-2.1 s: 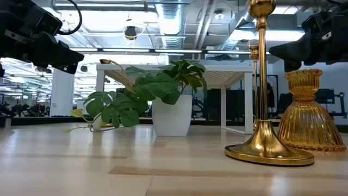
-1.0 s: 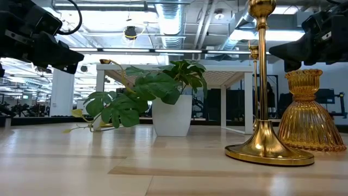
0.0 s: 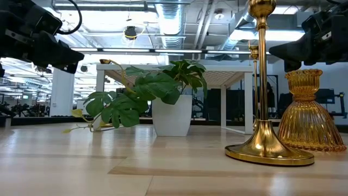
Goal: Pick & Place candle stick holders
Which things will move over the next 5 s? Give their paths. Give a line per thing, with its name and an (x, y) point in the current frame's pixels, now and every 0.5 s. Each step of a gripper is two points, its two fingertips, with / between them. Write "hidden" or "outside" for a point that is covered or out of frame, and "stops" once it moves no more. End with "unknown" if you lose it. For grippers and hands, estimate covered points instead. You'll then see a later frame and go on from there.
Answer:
robot's left gripper: (86, 61)/(86, 61) (86, 60)/(86, 60) (87, 59)/(86, 59) (88, 56)/(87, 56) (99, 78)/(99, 78) (97, 88)/(97, 89) (99, 82)/(101, 83) (102, 82)/(106, 82) (106, 86)/(110, 87) (107, 89)/(109, 89) (108, 88)/(109, 88)

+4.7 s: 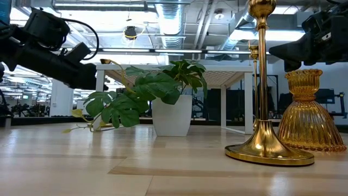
medium gold candlestick holder: (105, 94) (104, 93) (108, 71) (123, 16) (142, 36) (144, 44) (145, 50) stops
robot's left gripper: (108, 88)/(109, 89) (106, 88)/(107, 88) (111, 62)/(112, 62) (125, 15)/(126, 15) (145, 33)/(146, 33) (149, 46)/(150, 46) (148, 48)/(149, 48) (147, 49)/(149, 48) (144, 40)/(147, 38) (137, 27)/(140, 25) (132, 25)/(132, 25)

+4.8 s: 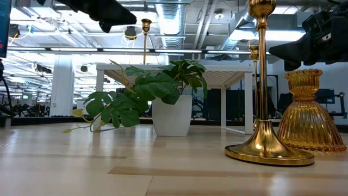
robot's left gripper: (137, 22)/(137, 21) (130, 44)/(130, 44) (120, 42)/(119, 42) (116, 22)/(116, 22) (117, 31)/(117, 31) (123, 33)/(123, 33) (124, 25)/(123, 25) (136, 9)/(136, 8) outside (150, 21)/(150, 21) (139, 22)/(139, 22)
robot's right gripper: (270, 51)/(270, 51) (267, 55)/(267, 55) (268, 54)/(268, 54) (268, 54)/(268, 54) (269, 53)/(269, 53) (267, 56)/(266, 57) (279, 52)/(274, 57) (290, 32)/(285, 37) (270, 55)/(269, 58) (264, 72)/(265, 75) (256, 73)/(259, 77)

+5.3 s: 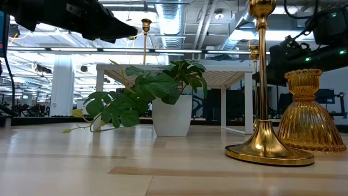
tall gold candlestick holder: (256, 88) (255, 89) (251, 84) (250, 46) (218, 17) (204, 25) (191, 32) (177, 40) (178, 42) stops
robot's right gripper: (253, 77)/(256, 80) (249, 82)/(250, 83) (244, 78)/(244, 78) (243, 43)/(243, 43) (212, 13)/(212, 14) (182, 19)/(183, 19) (173, 35)/(173, 35) (172, 35)/(172, 35) (173, 38)/(173, 38) (173, 39)/(174, 40) (177, 30)/(179, 35)

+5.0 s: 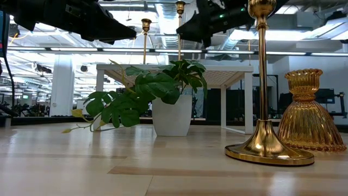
short gold candlestick holder: (264, 79) (264, 79) (264, 79) (264, 79) (264, 79) (264, 79) (264, 79) (264, 79) (264, 79) (275, 49) (249, 7)
robot's left gripper: (138, 35)/(138, 35) (138, 35)/(138, 35) (138, 35)/(138, 35) (139, 43)/(139, 43) (139, 50)/(139, 50) stops
robot's right gripper: (177, 30)/(179, 35) (206, 21)/(207, 28) (245, 16)/(241, 24) outside/(279, 7) (285, 21)/(279, 24) (297, 36)/(291, 39) (291, 41)/(266, 55) (269, 39)/(239, 61) (260, 36)/(247, 47) outside/(256, 1) outside

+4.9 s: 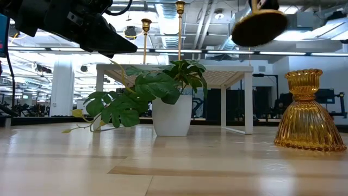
short gold candlestick holder: (255, 2) (226, 26) (219, 39) (212, 52) (209, 56) stops
robot's left gripper: (139, 50)/(139, 50) (139, 50)/(139, 50) (139, 50)/(139, 50) (140, 50)/(139, 50) (140, 50)/(139, 50) (140, 50)/(139, 50) (140, 50)/(139, 50) (139, 38)/(139, 38) stops
robot's right gripper: outside (224, 12)/(224, 12) (209, 35)/(209, 35) (204, 49)/(204, 49) (204, 49)/(205, 49) (208, 57)/(209, 59) (225, 42)/(226, 45) (251, 38)/(251, 40) (259, 50)/(259, 50) (283, 30)/(282, 30) (308, 18)/(308, 18)

